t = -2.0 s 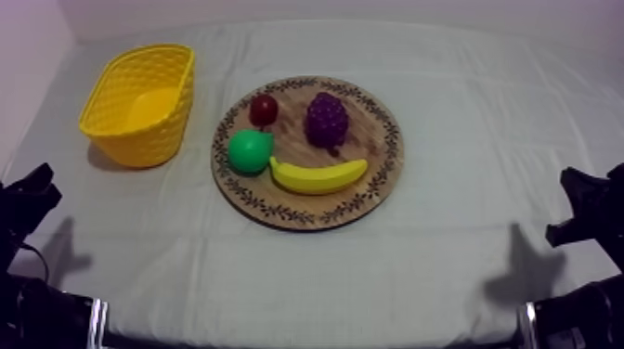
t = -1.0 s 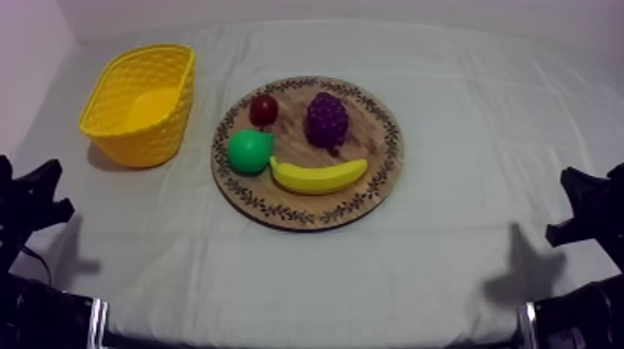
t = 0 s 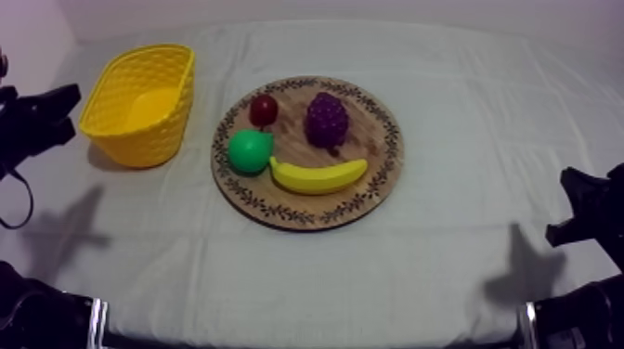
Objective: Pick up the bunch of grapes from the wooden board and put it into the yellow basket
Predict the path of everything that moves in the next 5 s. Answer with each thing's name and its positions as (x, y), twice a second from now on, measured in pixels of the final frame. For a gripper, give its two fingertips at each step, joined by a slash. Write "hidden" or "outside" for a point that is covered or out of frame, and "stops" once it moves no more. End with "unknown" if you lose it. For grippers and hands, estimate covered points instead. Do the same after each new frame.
robot's left gripper: (79, 99)/(79, 99) (111, 57)/(111, 57) (147, 22)/(147, 22) outside outside outside (318, 26)/(318, 26) (328, 56)/(328, 56) (332, 76)/(332, 76) (330, 83)/(330, 83) (328, 73)/(329, 73)

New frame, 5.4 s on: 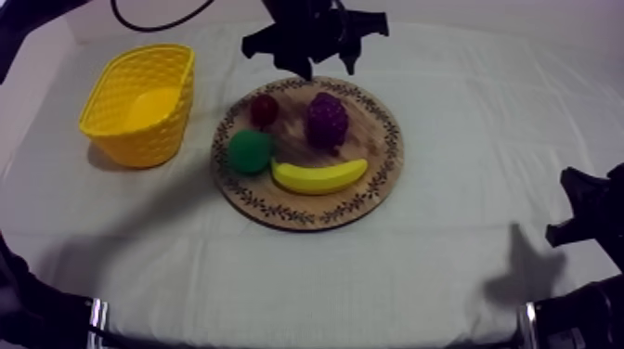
purple grape bunch: (327, 122) (327, 122) (327, 122) (327, 122) (327, 122) (323, 119) (324, 119) (325, 119) (324, 113) (320, 93) (304, 82)
robot's left gripper: (307, 75)/(351, 75) (300, 79)/(363, 79) (296, 95)/(354, 97) (301, 106)/(354, 108) (297, 113)/(347, 114) (298, 121)/(346, 124) (301, 123)/(345, 125) (305, 121)/(344, 123) (304, 118)/(344, 120) (301, 105)/(344, 109) (283, 83)/(331, 93)

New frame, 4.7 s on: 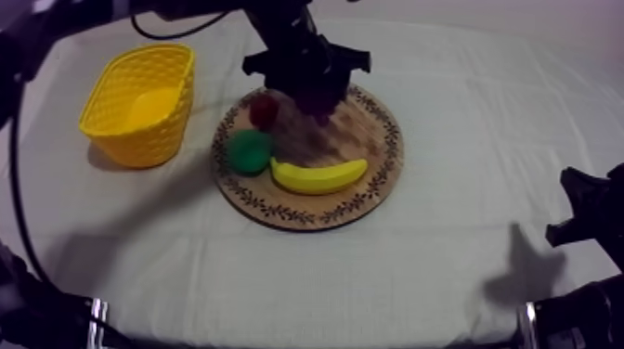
purple grape bunch: (318, 85) (295, 80) (236, 101) (166, 67) (116, 58) (113, 67) (130, 84) (146, 98) (153, 111) (141, 114) (143, 113)
robot's left gripper: (296, 94)/(341, 99) (272, 86)/(321, 102) (215, 106)/(263, 123) (146, 67)/(190, 68) (92, 73)/(132, 65) (106, 82)/(144, 74) (128, 105)/(164, 100) (130, 100)/(170, 96) (122, 94)/(174, 88) (96, 100)/(147, 92) (60, 136)/(83, 131)

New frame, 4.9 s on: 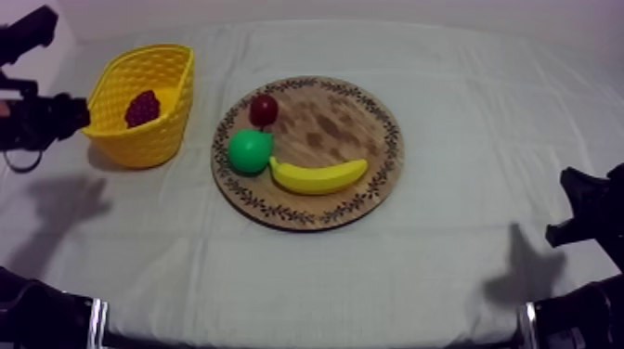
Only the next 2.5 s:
robot's left gripper: (64, 127)/(94, 121) (54, 147)/(56, 147) (57, 166)/(57, 166) stops

